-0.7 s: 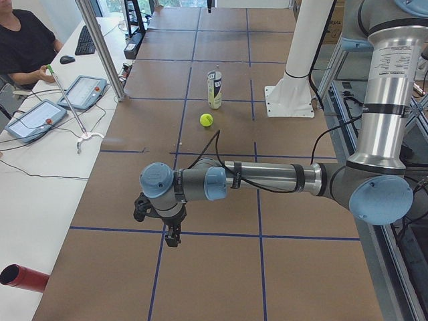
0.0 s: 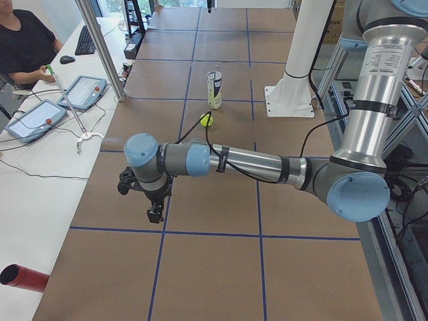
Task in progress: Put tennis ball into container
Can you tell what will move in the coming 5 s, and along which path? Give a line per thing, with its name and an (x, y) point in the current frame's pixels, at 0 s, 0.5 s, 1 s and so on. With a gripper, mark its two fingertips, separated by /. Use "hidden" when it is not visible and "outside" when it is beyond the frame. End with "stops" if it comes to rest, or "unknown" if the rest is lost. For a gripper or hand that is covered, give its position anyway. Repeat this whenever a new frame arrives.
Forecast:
yellow tennis ball: (207, 120) (207, 120) (207, 120) (207, 120) (207, 120) (207, 120) (205, 112) (203, 101) (201, 90) (204, 69) (207, 68)
black robot gripper: (154, 223)/(158, 219) (168, 183)/(171, 179) (183, 142)/(183, 138) (197, 124)/(197, 119) (205, 127)/(206, 120) (205, 127)/(206, 120) (204, 119)/(205, 112) (202, 107)/(203, 100) (200, 96)/(201, 89) (205, 75)/(205, 68) (208, 72)/(208, 66)

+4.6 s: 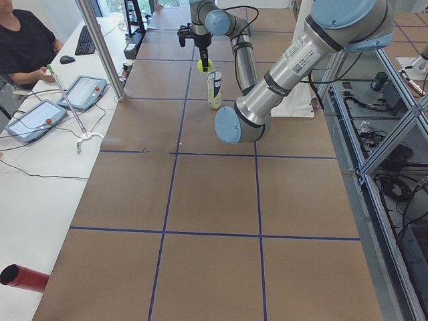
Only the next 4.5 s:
yellow tennis ball: (205, 65) (208, 69) (211, 73) (214, 77) stops
black robot gripper: (205, 71)/(205, 64) (208, 72)/(208, 66) (211, 74)/(211, 68) (214, 75)/(214, 70) (215, 74)/(215, 70) (186, 101)/(185, 97) (158, 144)/(156, 139) (161, 235)/(163, 229) (170, 251)/(172, 245) (181, 246)/(182, 240)

